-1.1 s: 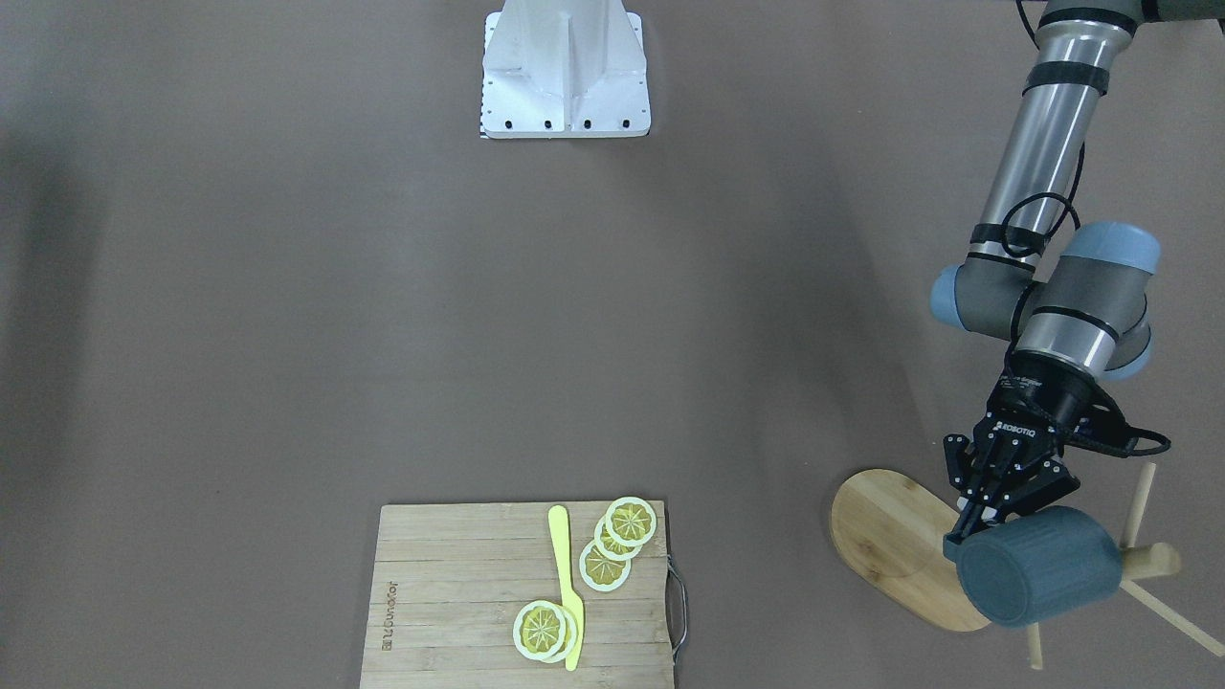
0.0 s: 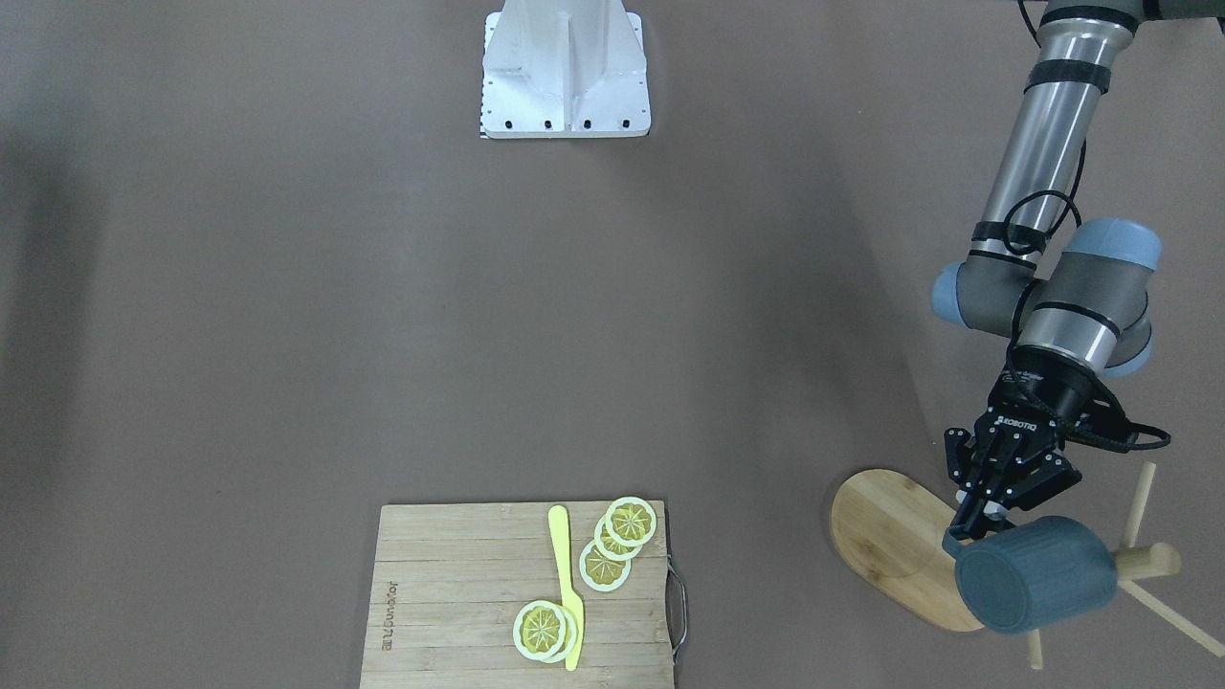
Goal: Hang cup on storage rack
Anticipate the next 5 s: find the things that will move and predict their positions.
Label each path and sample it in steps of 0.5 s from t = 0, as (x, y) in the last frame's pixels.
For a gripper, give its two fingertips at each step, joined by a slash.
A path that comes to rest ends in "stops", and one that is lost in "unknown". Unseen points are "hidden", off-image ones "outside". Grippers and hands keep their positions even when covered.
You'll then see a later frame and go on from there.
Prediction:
robot's left gripper: (961, 535)/(968, 538) (943, 520)/(985, 537) (926, 492)/(1005, 518) (927, 442)/(1009, 461) (923, 371)/(1001, 376) (914, 337)/(934, 303) (965, 358)/(920, 308) (1083, 386)/(999, 343) outside/(1190, 382) outside outside

